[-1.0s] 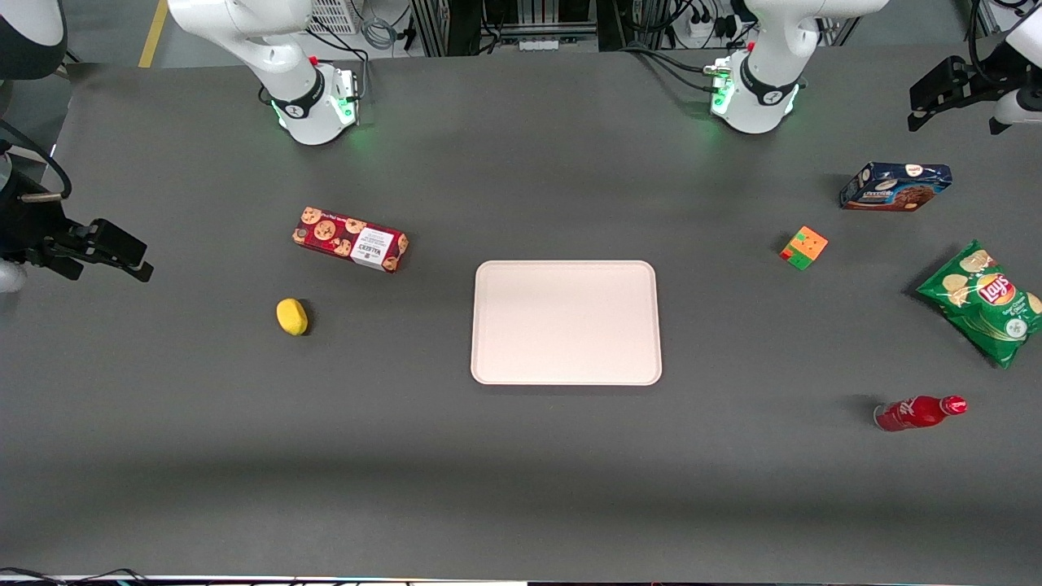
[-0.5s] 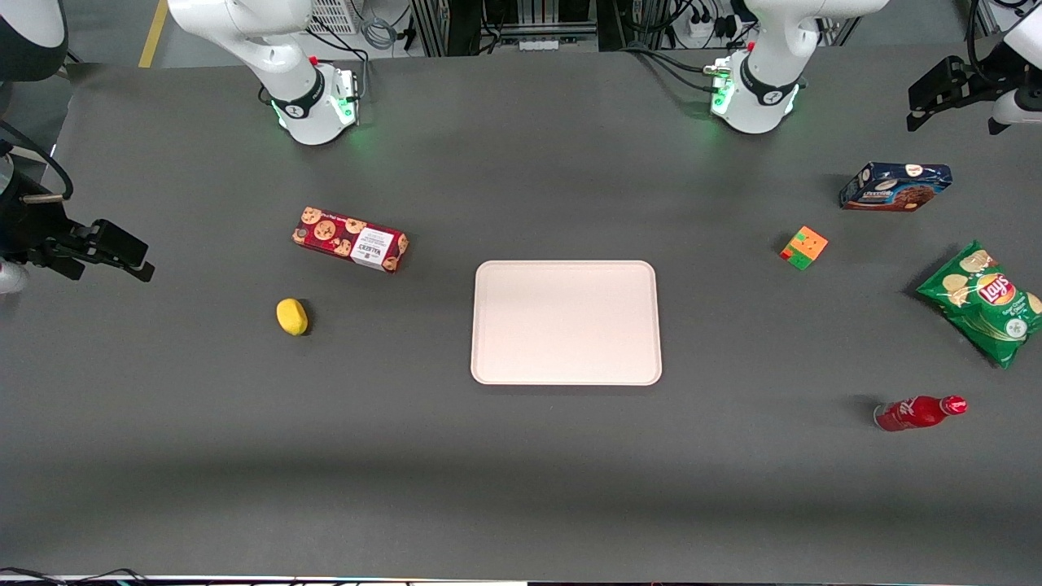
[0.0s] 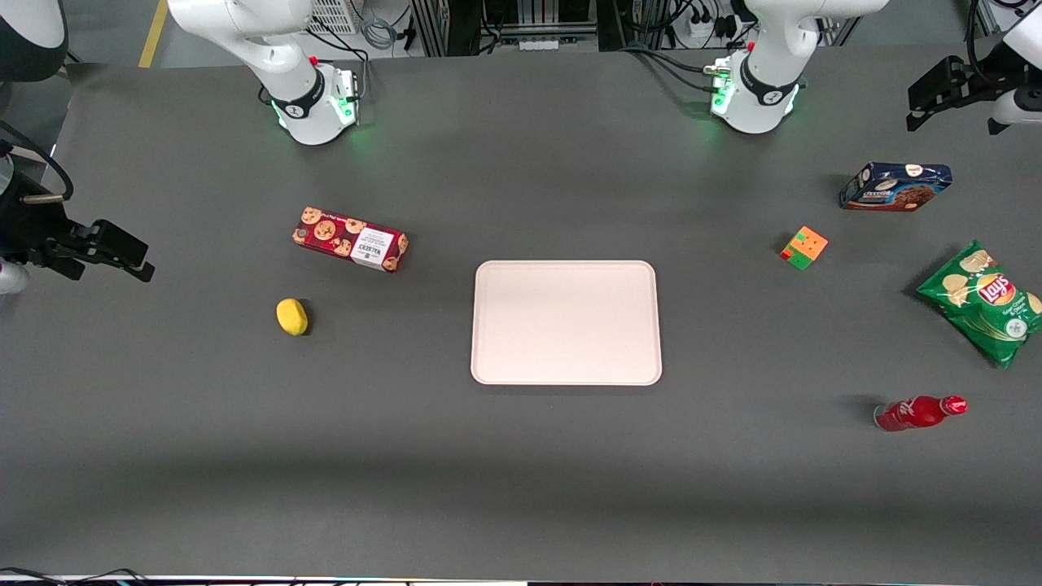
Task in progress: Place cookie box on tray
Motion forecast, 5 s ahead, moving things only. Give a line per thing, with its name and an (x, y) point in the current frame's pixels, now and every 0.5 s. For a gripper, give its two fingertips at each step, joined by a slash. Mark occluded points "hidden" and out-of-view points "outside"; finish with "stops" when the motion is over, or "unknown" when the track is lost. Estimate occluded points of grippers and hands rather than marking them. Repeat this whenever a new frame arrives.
right gripper: (910, 130)/(907, 119) (909, 130)/(905, 119) (907, 130)/(904, 119) (918, 122)/(915, 111) outside (992, 166)/(985, 158) (948, 173)/(943, 167) (913, 179)/(909, 171) (913, 190)/(910, 180) stops

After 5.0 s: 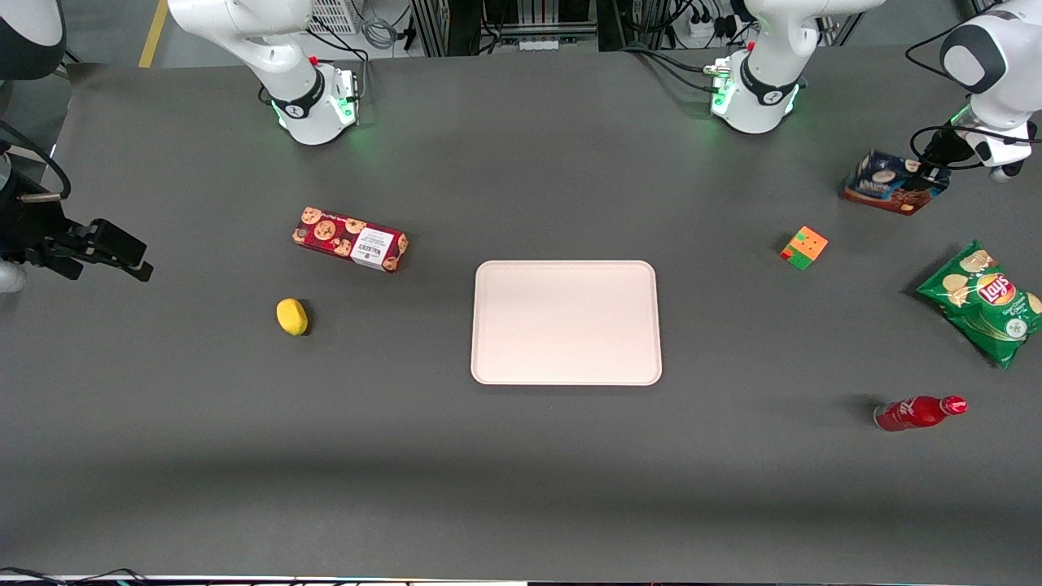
blue cookie box: (895, 182) (922, 182) (972, 150) (893, 133) (701, 226) (639, 308) (638, 324) (643, 332) stops
right gripper: (915, 189)/(912, 174) (942, 185)/(939, 170) (990, 163)/(983, 150) (898, 140)/(891, 123) (705, 239)/(691, 233) (647, 320)/(631, 316) (644, 329)/(627, 326) (651, 332)/(627, 326) (705, 323)/(679, 318) (855, 189)/(847, 167) (910, 173)/(907, 160)

